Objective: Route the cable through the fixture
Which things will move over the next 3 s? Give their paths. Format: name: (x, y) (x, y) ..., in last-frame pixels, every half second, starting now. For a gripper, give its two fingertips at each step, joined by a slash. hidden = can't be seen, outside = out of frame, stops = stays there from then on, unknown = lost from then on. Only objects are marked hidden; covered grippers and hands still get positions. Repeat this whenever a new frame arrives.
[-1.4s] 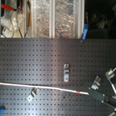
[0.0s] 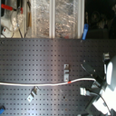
robot gripper: (99, 82)/(100, 80) (98, 79)/(99, 77) (97, 77)/(97, 74) (96, 76)/(97, 73) (97, 76)/(97, 74) (96, 74)/(97, 72) (92, 70)/(93, 68)

